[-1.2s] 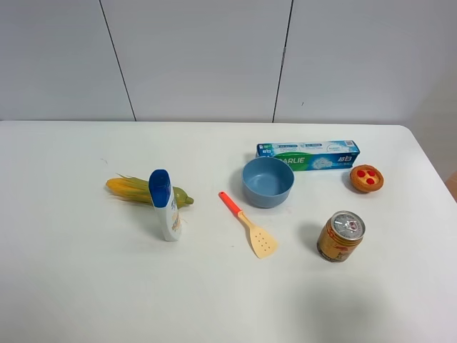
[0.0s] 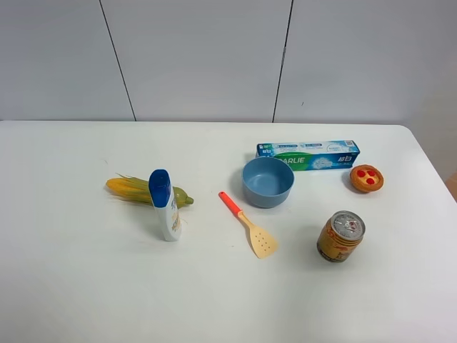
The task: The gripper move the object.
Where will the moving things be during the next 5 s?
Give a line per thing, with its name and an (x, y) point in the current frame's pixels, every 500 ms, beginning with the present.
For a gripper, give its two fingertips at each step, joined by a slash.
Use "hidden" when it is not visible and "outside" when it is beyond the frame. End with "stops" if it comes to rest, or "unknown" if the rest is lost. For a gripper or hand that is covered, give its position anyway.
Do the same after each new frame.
gold drink can: (341, 237) (341, 237) (341, 237) (341, 237) (341, 237) (341, 237) (341, 237) (340, 236) (336, 206) (331, 141) (316, 117)
black robot gripper: outside (380, 168)/(425, 174) (329, 212)/(367, 211) (316, 217)/(354, 216) (329, 211)/(374, 210) (332, 221)/(381, 219) (327, 235)/(373, 232) (323, 236)/(365, 234) (321, 203)/(361, 201) (316, 136)/(354, 135) (303, 111)/(335, 112)

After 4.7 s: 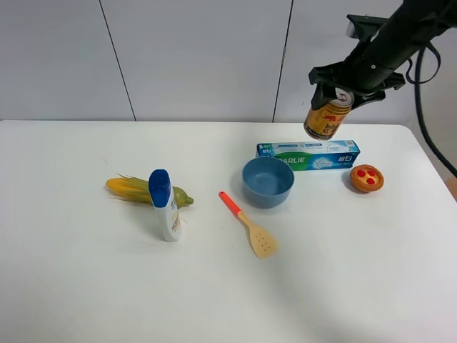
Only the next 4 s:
gold drink can: (328, 114) (309, 118) (307, 127) (306, 131) stops
black robot gripper: (314, 108)/(351, 108) (296, 113)/(326, 115) (294, 116)/(326, 118) (291, 91)/(329, 94) outside outside outside outside outside

